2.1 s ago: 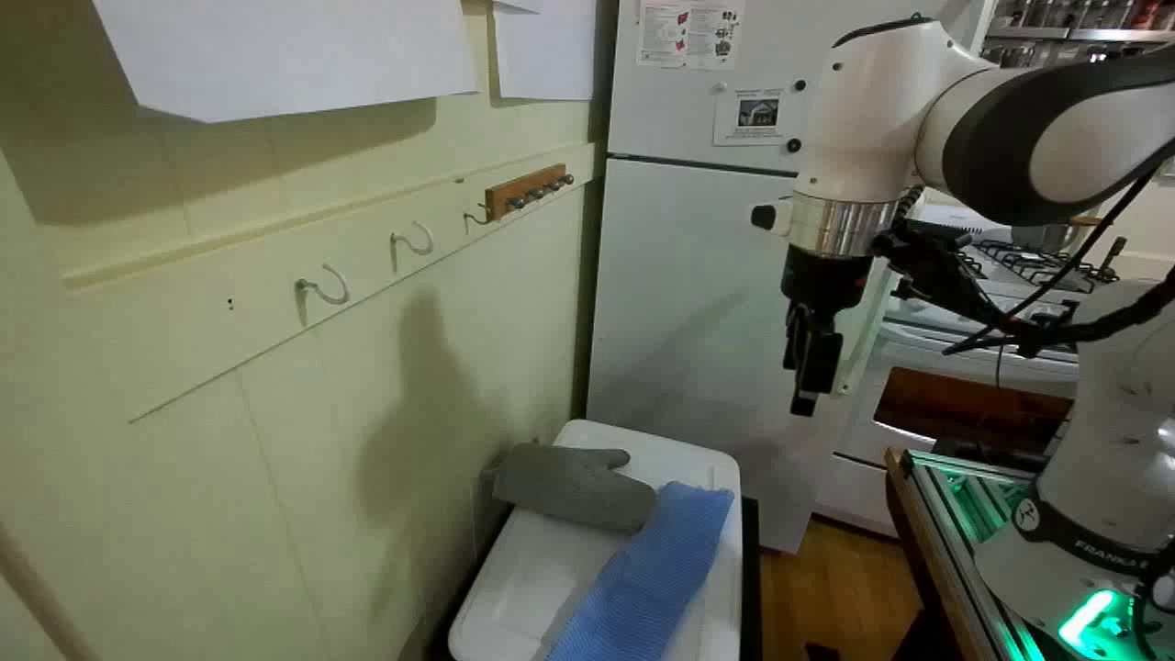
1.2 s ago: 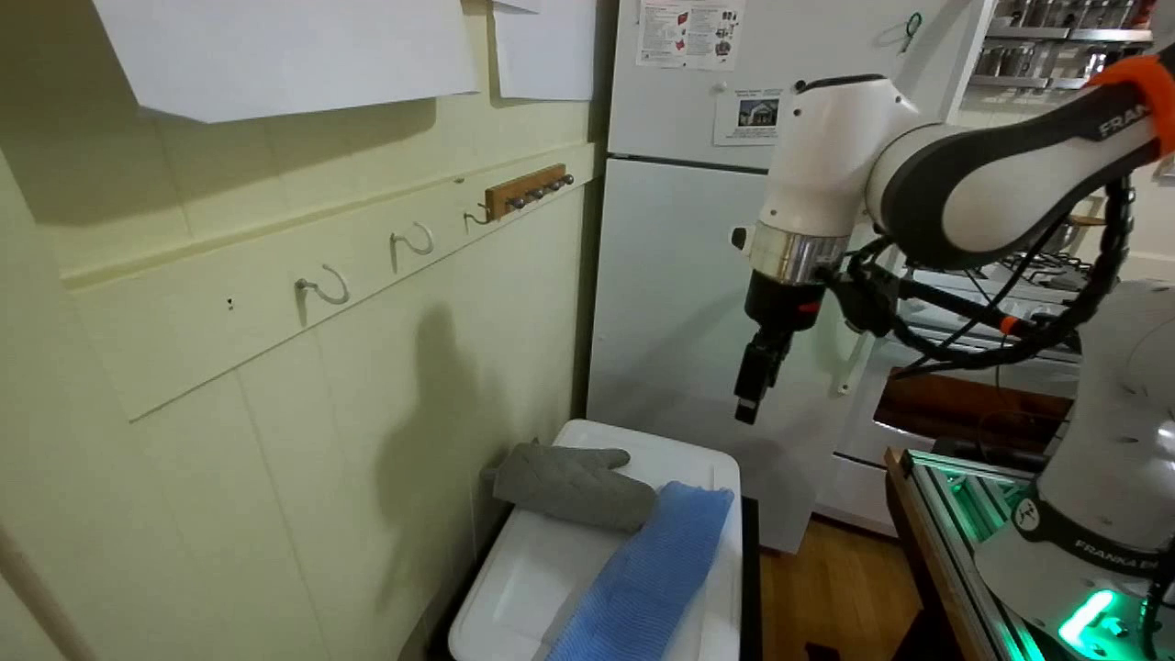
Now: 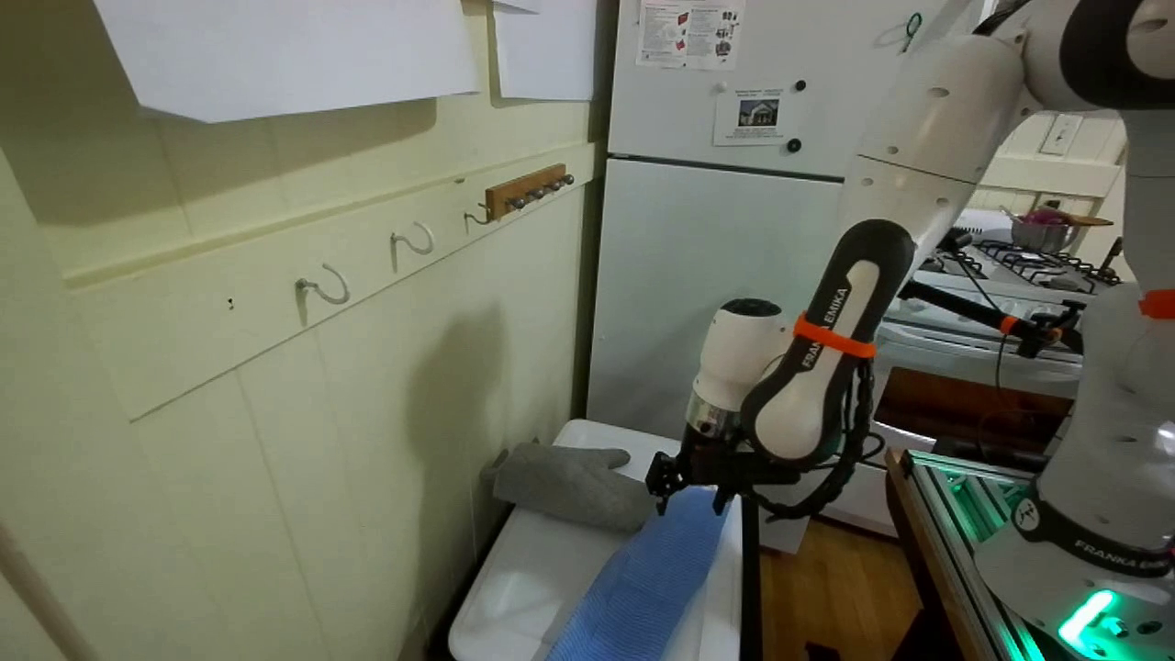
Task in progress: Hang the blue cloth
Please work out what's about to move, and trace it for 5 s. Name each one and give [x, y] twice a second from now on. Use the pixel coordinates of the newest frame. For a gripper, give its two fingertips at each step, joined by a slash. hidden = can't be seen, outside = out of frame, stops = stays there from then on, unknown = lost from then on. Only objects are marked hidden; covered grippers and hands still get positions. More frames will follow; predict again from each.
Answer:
blue cloth: [644, 586] [644, 586] [644, 586] [644, 586] [639, 587] [622, 588] [613, 586] [614, 578] [609, 553] [577, 506] [545, 452]
gripper: [714, 511]/[662, 512] [712, 513]/[660, 515] [689, 550]/[638, 554] [666, 579]/[615, 580] [660, 587]/[613, 587] [636, 586]/[618, 587] [633, 578]/[632, 578] [628, 543]/[627, 543] [603, 501]/[602, 501] [572, 443]/[571, 443] [550, 381]/[549, 380]

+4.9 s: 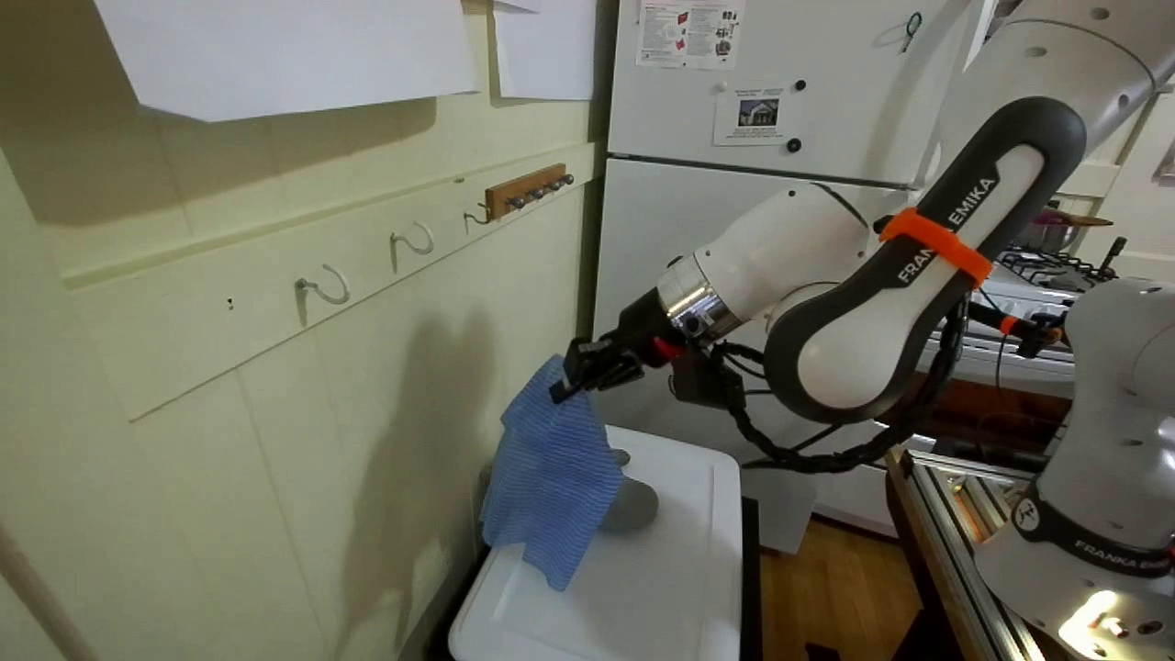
blue cloth: [554, 472] [522, 409] [509, 390] [478, 347] [447, 305] [426, 280] [426, 271] [416, 284] [421, 287] [423, 287] [408, 292]
gripper: [555, 399]/[555, 399] [528, 318]/[527, 318] [517, 295]/[516, 295] [497, 253]/[496, 252] [470, 200]/[470, 200] [446, 166]/[446, 165] [467, 168]/[466, 167] [438, 182]/[437, 181] [434, 191]/[434, 191] [462, 185]/[461, 185] [427, 189]/[426, 189]

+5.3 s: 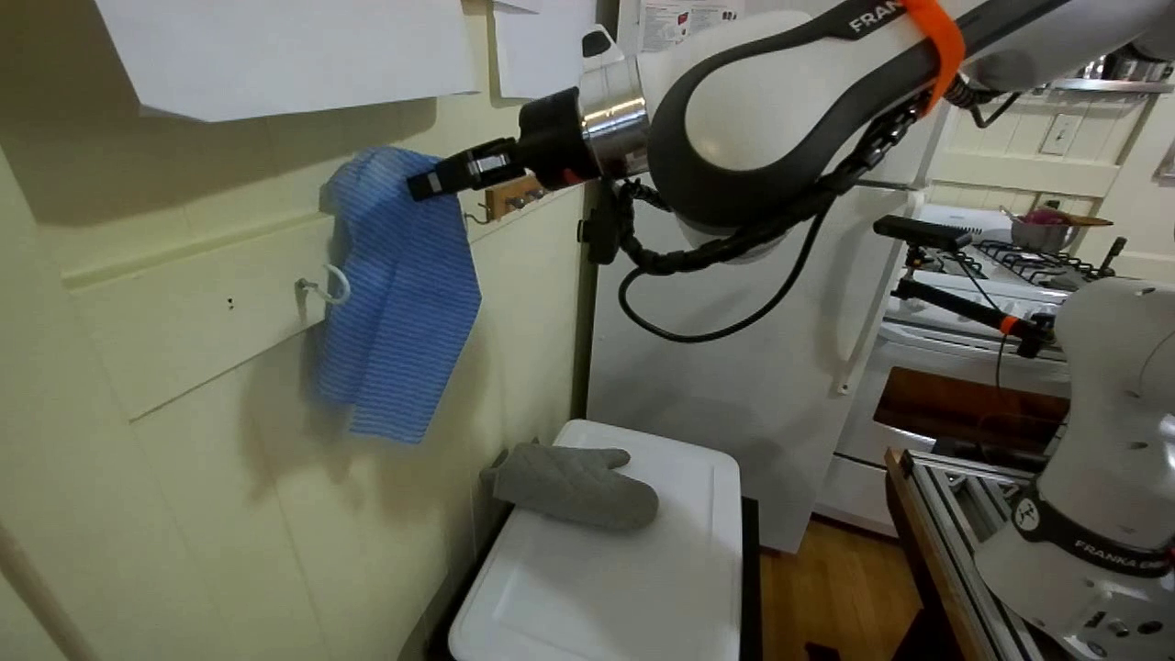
blue cloth: [398, 296] [401, 305] [402, 281] [389, 301] [386, 313] [386, 321] [413, 344] [444, 354] stops
gripper: [414, 190]/[413, 190] [436, 228]/[435, 229] [394, 182]/[393, 182] [391, 194]/[390, 194] [391, 228]/[390, 229] [399, 225]/[374, 238] [423, 255]/[381, 281] [443, 267]/[403, 290] [455, 268]/[412, 291] [469, 266]/[424, 295] [495, 271]/[453, 310]

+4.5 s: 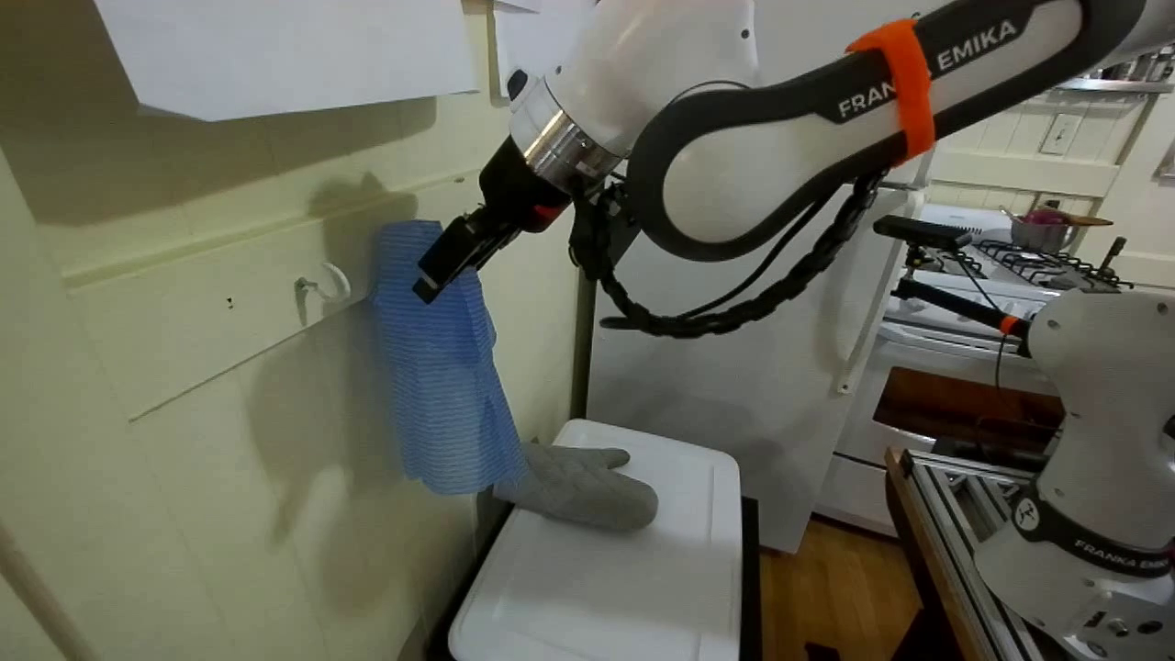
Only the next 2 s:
gripper: [470, 266]/[426, 296] [496, 272]/[455, 310] [525, 255]/[481, 290] [571, 243]/[529, 271] [620, 258]/[580, 284]

